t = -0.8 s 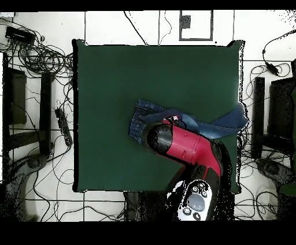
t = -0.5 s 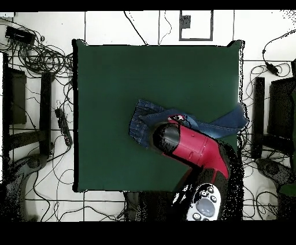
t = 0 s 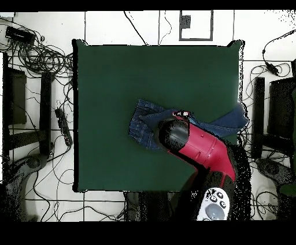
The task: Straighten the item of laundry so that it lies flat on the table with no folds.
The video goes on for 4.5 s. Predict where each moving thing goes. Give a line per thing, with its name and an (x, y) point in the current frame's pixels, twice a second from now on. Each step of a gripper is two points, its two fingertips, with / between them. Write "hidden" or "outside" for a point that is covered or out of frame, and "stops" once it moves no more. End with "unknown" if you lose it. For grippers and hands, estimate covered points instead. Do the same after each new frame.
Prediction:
blue jeans: (178, 125) (178, 125) (178, 125) (178, 125) (178, 125) (178, 125) (179, 127) (181, 130) (183, 134) (184, 135)
robot gripper: (178, 114)/(186, 114) (172, 110)/(180, 111) (166, 109)/(174, 110) (161, 109)/(168, 110) (158, 110)/(162, 111) (163, 112)/(166, 113) (180, 120)/(183, 121) (207, 146)/(210, 146) (218, 172)/(221, 172) (210, 179)/(213, 179)

